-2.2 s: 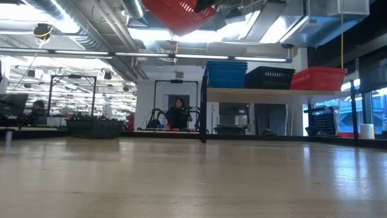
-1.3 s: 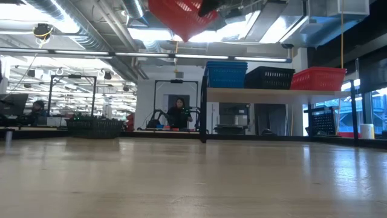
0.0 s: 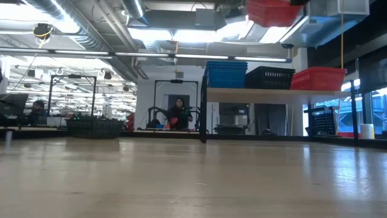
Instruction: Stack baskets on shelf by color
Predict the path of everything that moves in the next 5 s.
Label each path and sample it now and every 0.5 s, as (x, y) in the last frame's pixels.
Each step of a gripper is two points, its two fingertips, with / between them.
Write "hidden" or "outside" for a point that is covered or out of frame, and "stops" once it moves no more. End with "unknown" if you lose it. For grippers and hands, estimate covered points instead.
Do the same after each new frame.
red plastic basket: (273, 9) (301, 8) (305, 36) (310, 56) (314, 64) (317, 70) (317, 76) stops
robot's left gripper: outside outside outside outside outside outside outside (118, 18)/(123, 16) (109, 73)/(114, 73) (108, 104)/(113, 104) (107, 116)/(112, 116)
robot's right gripper: (285, 16)/(285, 16) (314, 13)/(314, 13) (322, 38)/(322, 38) (326, 57)/(326, 57) (325, 62)/(326, 62) (321, 62)/(326, 62) (313, 48)/(318, 49) (294, 13)/(296, 17) outside outside outside

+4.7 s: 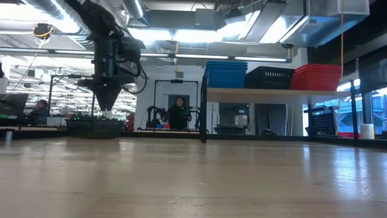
black plastic basket: (95, 128) (95, 128) (95, 128) (93, 128) (118, 92) (137, 52) (156, 41) (164, 43) stops
robot's left gripper: (107, 109)/(112, 109) (109, 118)/(113, 118) (106, 126)/(111, 126) (103, 131)/(105, 131) (119, 104)/(119, 104) (139, 56)/(139, 56) (145, 49)/(145, 49) (148, 57)/(148, 57) stops
robot's right gripper: outside outside outside outside outside (256, 10)/(256, 13) outside (196, 8)/(197, 9) (192, 22)/(193, 23) (193, 24)/(194, 25) (190, 28)/(192, 29)

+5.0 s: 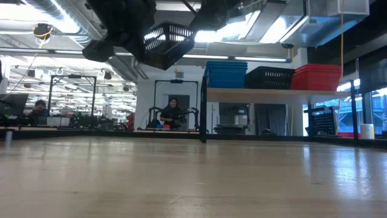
black plastic basket: (165, 45) (166, 48) (166, 48) (167, 49) (168, 51) (169, 53) (170, 55) (171, 57) (182, 50) (220, 32) (253, 22)
robot's left gripper: (148, 57)/(148, 57) (148, 56)/(148, 56) (149, 57)/(149, 57) (151, 56)/(151, 56) (154, 60)/(153, 61) (154, 60)/(152, 64) (162, 59)/(159, 62) (168, 34)/(166, 37) outside/(170, 1) outside outside
robot's right gripper: (190, 28)/(192, 29) (189, 38)/(190, 39) (189, 39)/(189, 39) (189, 39)/(189, 39) (190, 40)/(190, 40) (191, 42)/(191, 42) (193, 45)/(193, 45) (194, 46)/(195, 46) (203, 39)/(203, 39) (233, 16)/(233, 16) (256, 10)/(256, 10)

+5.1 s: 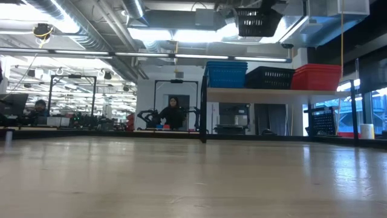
black plastic basket: (258, 22) (268, 47) (269, 63) (268, 65) (268, 66) (270, 74) stops
robot's left gripper: outside outside outside outside (160, 1)/outside (160, 5)/(161, 4) (160, 5)/(161, 4) (160, 9)/(161, 8) stops
robot's right gripper: (258, 13)/(258, 13) (268, 36)/(268, 36) (263, 54)/(263, 54) (263, 55)/(262, 55) (263, 55)/(263, 55) (261, 53)/(259, 54) (257, 39)/(255, 40) (252, 44)/(252, 44) (249, 59)/(249, 59) (250, 59)/(250, 59) (250, 65)/(250, 65)

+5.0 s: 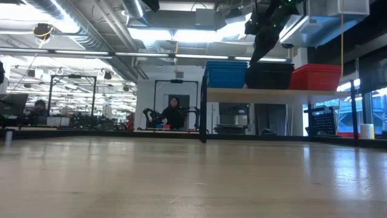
robot's left gripper: (160, 9)/(161, 8) (150, 15)/(150, 14) (128, 8)/(128, 8) outside outside outside outside (87, 2)/(87, 2) (90, 16)/(90, 16) (87, 20)/(87, 20) (87, 20)/(87, 20)
robot's right gripper: (250, 65)/(250, 65) (253, 21)/(253, 21) outside outside outside outside outside (324, 11)/(324, 11) (318, 33)/(318, 33) (323, 35)/(323, 35) (323, 36)/(323, 36)

